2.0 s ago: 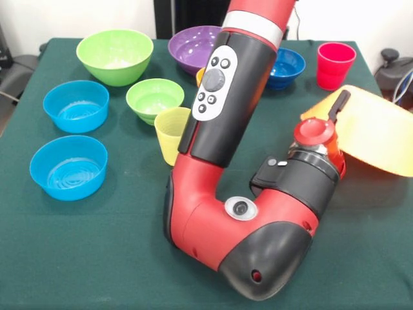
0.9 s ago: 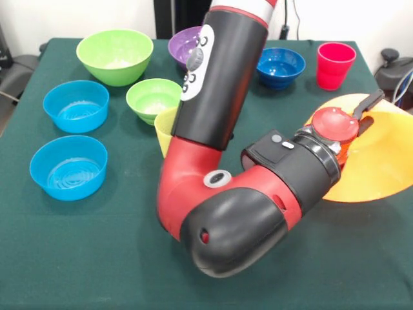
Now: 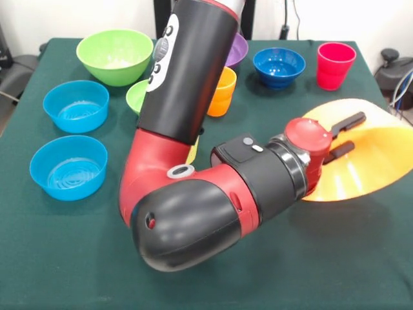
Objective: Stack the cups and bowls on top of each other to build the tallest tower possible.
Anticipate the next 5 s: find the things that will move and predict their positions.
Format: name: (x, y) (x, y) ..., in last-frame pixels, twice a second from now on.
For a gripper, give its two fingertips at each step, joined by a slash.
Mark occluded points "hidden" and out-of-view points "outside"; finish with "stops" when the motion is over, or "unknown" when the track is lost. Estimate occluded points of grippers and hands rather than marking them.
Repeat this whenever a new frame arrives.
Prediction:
large orange bowl: (354, 150) (358, 159) (351, 214) (336, 238) (330, 242) stops
gripper: (362, 117)/(354, 138) (379, 154)/(366, 177) (382, 240)/(361, 259) (373, 305)/outside outside (381, 296)/outside outside/(390, 268) outside/(395, 248) (377, 229)/(343, 233) (381, 225)/(350, 230) (403, 222)/(376, 229)

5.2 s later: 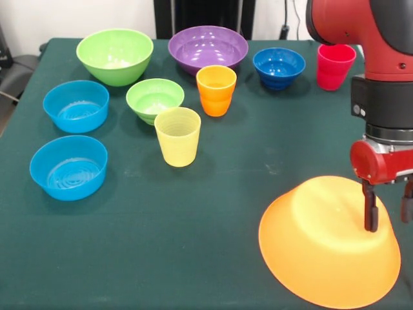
large orange bowl: (330, 242) (330, 242) (331, 240) (333, 237) (335, 237) (338, 233) (339, 225) (338, 223) (323, 224) (301, 225) (285, 223)
gripper: (407, 221)/(380, 228) (410, 217)/(384, 222) outside/(393, 214) outside/(395, 208) outside/(397, 209) outside/(399, 204) outside/(399, 194) outside/(396, 192) (398, 201)/(372, 195) (361, 209)/(339, 200) (344, 207)/(323, 197)

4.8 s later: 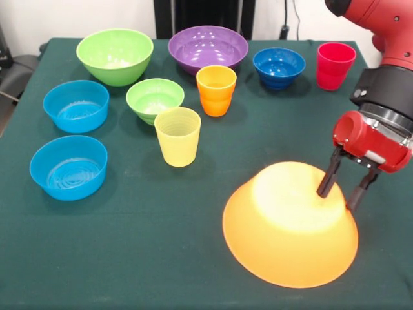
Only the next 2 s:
large orange bowl: (290, 225) (277, 222) (267, 222) (261, 223) (263, 224)
gripper: (350, 208)/(329, 198) (338, 205)/(318, 194) (322, 206)/(301, 197) (316, 212)/(291, 205) (323, 211)/(295, 207)

